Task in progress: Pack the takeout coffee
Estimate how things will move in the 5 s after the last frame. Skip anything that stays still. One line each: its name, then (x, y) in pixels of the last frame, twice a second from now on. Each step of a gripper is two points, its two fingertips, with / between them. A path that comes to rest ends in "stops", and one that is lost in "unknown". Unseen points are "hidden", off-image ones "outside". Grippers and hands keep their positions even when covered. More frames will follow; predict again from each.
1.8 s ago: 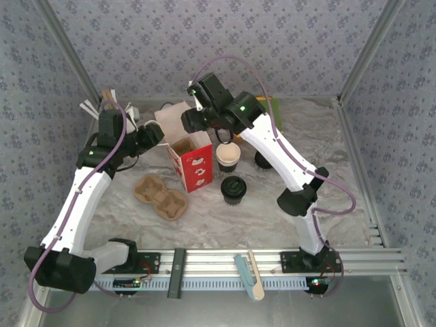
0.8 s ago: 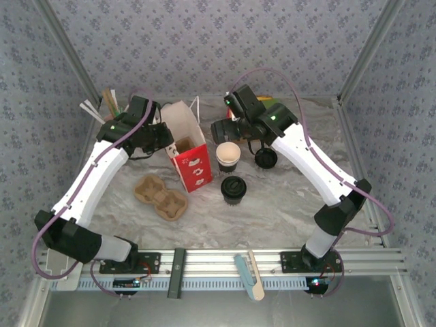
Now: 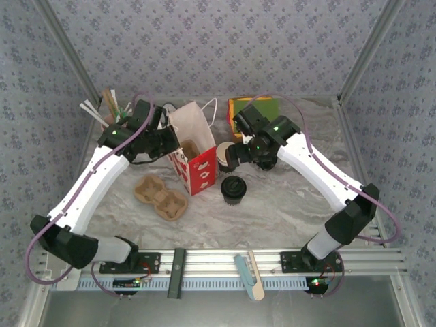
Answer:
robot's left gripper: (176, 145)/(176, 145) (165, 155)/(176, 149) (151, 162)/(174, 151) (151, 177)/(173, 170) stops
robot's right gripper: (233, 161)/(257, 156) (230, 166)/(254, 160) (227, 181)/(250, 174) (226, 184)/(249, 178) (227, 187)/(249, 181) (226, 187)/(248, 181) (224, 188)/(245, 181) stops

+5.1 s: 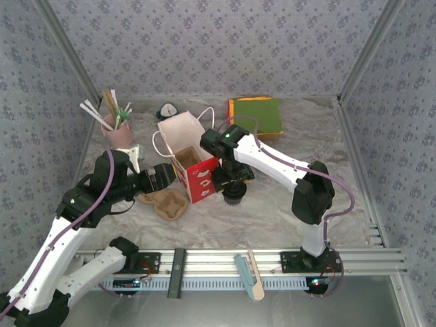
black lidded coffee cup: (233, 190) (233, 190) (233, 190) (233, 190) (233, 190) (233, 190) (233, 190) (233, 190) (234, 190) (238, 186) (247, 180)
robot's left gripper: (152, 178)/(174, 171) (153, 178)/(174, 171) (153, 179)/(174, 172) (152, 179)/(174, 172) (153, 179)/(174, 172) (153, 179)/(174, 172) (153, 179)/(174, 172) (153, 179)/(175, 172) (153, 179)/(174, 172) (153, 174)/(175, 167) (154, 159)/(177, 152)
robot's right gripper: (223, 189)/(244, 182) (223, 189)/(244, 182) (223, 189)/(244, 182) (224, 190)/(245, 182) (224, 189)/(245, 183) (224, 189)/(244, 182) (225, 190)/(244, 183) (227, 189)/(243, 184) (227, 189)/(243, 184) (230, 185)/(247, 180) (242, 180)/(259, 176)

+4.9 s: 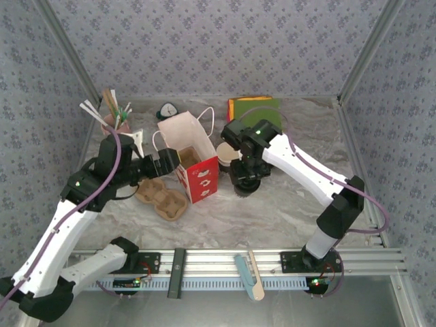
black lidded coffee cup: (247, 183) (250, 171) (245, 155) (232, 147) (219, 138) (208, 138) (212, 142) (208, 145) (198, 144) (193, 146) (191, 150)
robot's left gripper: (154, 164)/(177, 157) (143, 149)/(165, 137) (156, 144)/(177, 133) (163, 146)/(184, 136) (166, 146)/(187, 137) (164, 146)/(185, 136) (163, 145)/(184, 136) (162, 145)/(183, 136) (152, 149)/(174, 140) (129, 153)/(151, 138) (129, 147)/(148, 131)
robot's right gripper: (239, 181)/(257, 177) (244, 171)/(262, 166) (241, 156)/(261, 151) (233, 145)/(253, 141) (222, 139)/(241, 134) (210, 138)/(228, 133) (215, 144)/(234, 139) (212, 147)/(231, 140) (198, 145)/(216, 139) (189, 147)/(207, 140) (187, 149)/(204, 142)

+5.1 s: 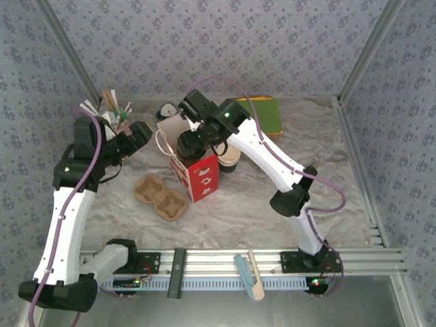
red and white paper bag: (190, 156) (191, 155) (198, 159) (204, 164) (211, 170) (219, 175) stops
black lidded coffee cup: (190, 151) (193, 154) (203, 160) (212, 166) (221, 173) (229, 178) stops
robot's left gripper: (129, 146)/(148, 131) (127, 146)/(147, 130) (130, 146)/(149, 131) (132, 146)/(151, 131) (133, 145)/(151, 130) (140, 147)/(158, 132) (155, 168)/(174, 157) (161, 175)/(180, 166) (165, 177)/(184, 169) (168, 180)/(187, 173) (168, 181)/(187, 174)
robot's right gripper: (187, 148)/(204, 142) (188, 152)/(204, 145) (197, 162)/(213, 155) (208, 167)/(224, 159) (218, 176)/(235, 167) (227, 182)/(243, 172) (224, 182)/(241, 173) (222, 181)/(238, 172) (223, 183)/(239, 174) stops

